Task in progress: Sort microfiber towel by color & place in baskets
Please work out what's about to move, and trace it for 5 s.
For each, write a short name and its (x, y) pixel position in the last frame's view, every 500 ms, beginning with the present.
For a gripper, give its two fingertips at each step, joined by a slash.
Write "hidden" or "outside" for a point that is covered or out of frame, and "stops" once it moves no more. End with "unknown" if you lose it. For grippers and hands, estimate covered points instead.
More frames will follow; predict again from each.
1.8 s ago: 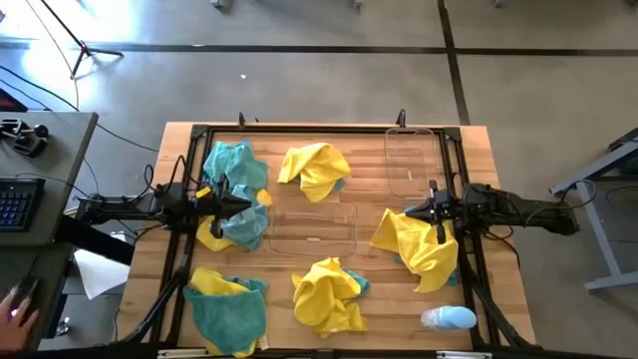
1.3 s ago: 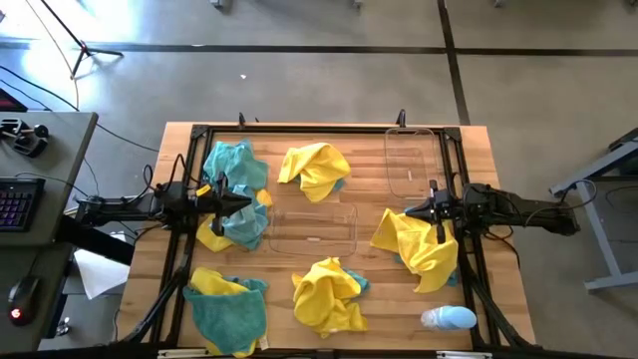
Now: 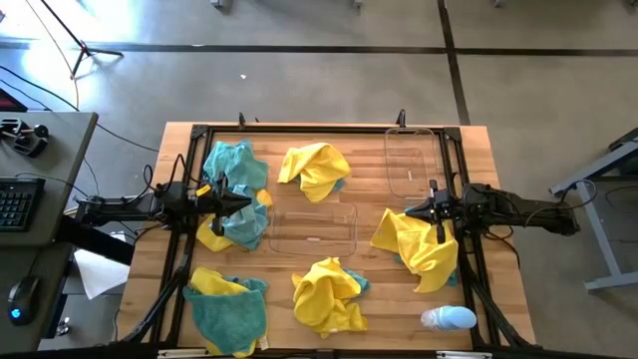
robot's right gripper: (405, 214)/(405, 214) (405, 214)/(405, 214) (405, 203)/(405, 203) (405, 201)/(405, 201) (411, 187)/(411, 187) (408, 177)/(408, 177) (407, 193)/(407, 193) (409, 225)/(409, 225) (419, 235)/(420, 235) (423, 245)/(427, 244) (420, 248)/(429, 248)

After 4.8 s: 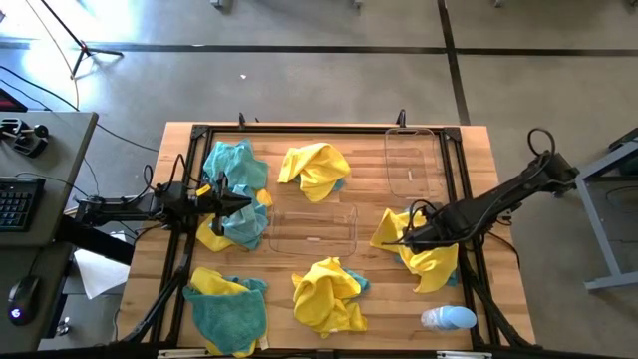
yellow microfiber towel: (411, 237) (409, 239) (398, 198) (404, 182) (411, 166) (409, 167) (406, 165) (407, 166) stops
robot's right gripper: (422, 243)/(433, 243) (422, 243)/(423, 243) (417, 178)/(417, 178) (435, 132)/(435, 132) (419, 150)/(419, 150) (407, 174)/(407, 174) (401, 178)/(401, 178) (409, 185)/(409, 185) (401, 167)/(401, 167) (404, 176)/(404, 176) (407, 167)/(409, 162)

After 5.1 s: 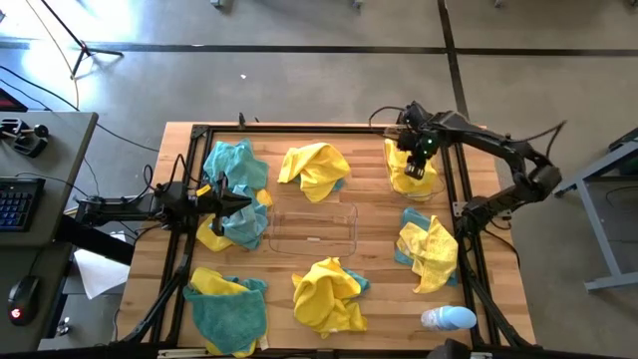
light blue microfiber towel: (241, 217) (241, 217) (241, 217) (241, 217) (241, 217) (241, 217) (241, 217) (241, 217) (243, 218) (244, 218) (254, 218)
robot's left gripper: (252, 201)/(252, 203) (252, 201)/(252, 203) (252, 201)/(252, 203) (252, 201)/(252, 202) (250, 196)/(250, 197) (253, 180)/(253, 180) (255, 184)/(255, 185) (245, 212)/(252, 212) (243, 211)/(249, 212) (242, 217)/(242, 217) (248, 209)/(248, 209)
robot's right gripper: (409, 165)/(411, 159) (411, 163)/(411, 162) (393, 189)/(393, 189) (386, 210)/(386, 210) (385, 229)/(385, 229) (384, 236)/(384, 236) (405, 228)/(405, 228) (409, 231)/(409, 231) (406, 231)/(406, 231) (404, 227)/(404, 227) (413, 227)/(413, 227)

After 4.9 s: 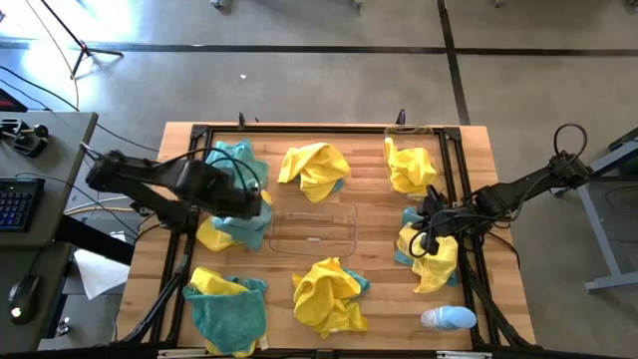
light blue microfiber towel: (245, 218) (290, 215) (315, 224) (306, 230) (310, 233) stops
robot's left gripper: (240, 209)/(240, 209) (295, 208)/(295, 208) (311, 212)/(311, 212) (315, 224)/(315, 224) (330, 232)/(330, 232) (329, 232)/(333, 232) (325, 230)/(331, 231) (324, 220)/(330, 221) (327, 219)/(333, 221) (331, 230)/(336, 234) (338, 232)/(341, 237)

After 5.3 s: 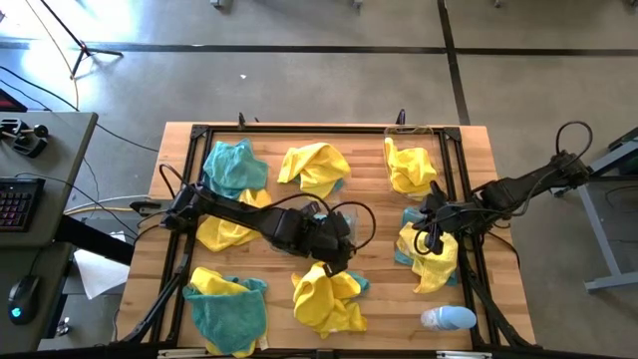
pale yellow microfiber towel: (430, 253) (430, 253) (430, 253) (430, 253) (430, 253) (423, 245) (417, 236) (412, 207) (409, 157) (411, 157) (411, 165)
robot's left gripper: (334, 231)/(337, 237) (329, 224)/(330, 231) (304, 217)/(305, 223) (290, 215)/(291, 222) (290, 215)/(290, 222) (290, 215)/(290, 222) (290, 217)/(290, 223) (288, 215)/(289, 221) (290, 203)/(291, 209) (289, 187)/(291, 192) (289, 184)/(291, 189)
robot's right gripper: (413, 228)/(413, 228) (416, 236)/(416, 236) (420, 244)/(420, 244) (427, 245)/(433, 241) (424, 259)/(431, 255) (425, 258)/(430, 256) (426, 250)/(426, 250) (415, 212)/(415, 212) (430, 151)/(430, 151) (417, 147)/(417, 147) (411, 168)/(411, 168)

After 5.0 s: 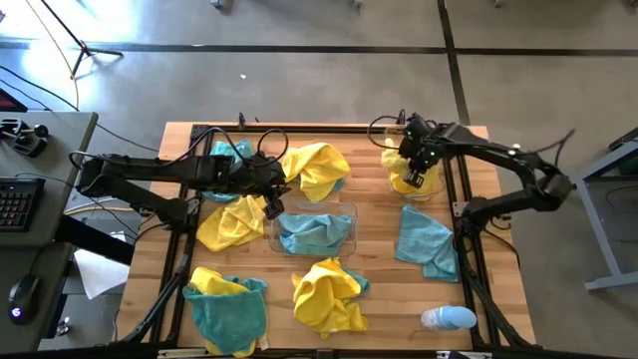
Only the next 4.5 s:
robot's left gripper: (289, 184)/(291, 189) (289, 183)/(291, 189) (288, 183)/(291, 188) (289, 184)/(291, 189) (289, 184)/(291, 189) (289, 184)/(291, 189) (286, 184)/(288, 190) (271, 181)/(272, 187) (269, 181)/(271, 186) (265, 179)/(268, 184)
robot's right gripper: (411, 168)/(411, 168) (410, 176)/(411, 172) (414, 167)/(416, 161) (400, 158)/(401, 157) (402, 163)/(402, 163) (409, 158)/(409, 158) (412, 163)/(412, 163) (396, 185)/(396, 185) (384, 213)/(384, 213) (385, 222)/(385, 222)

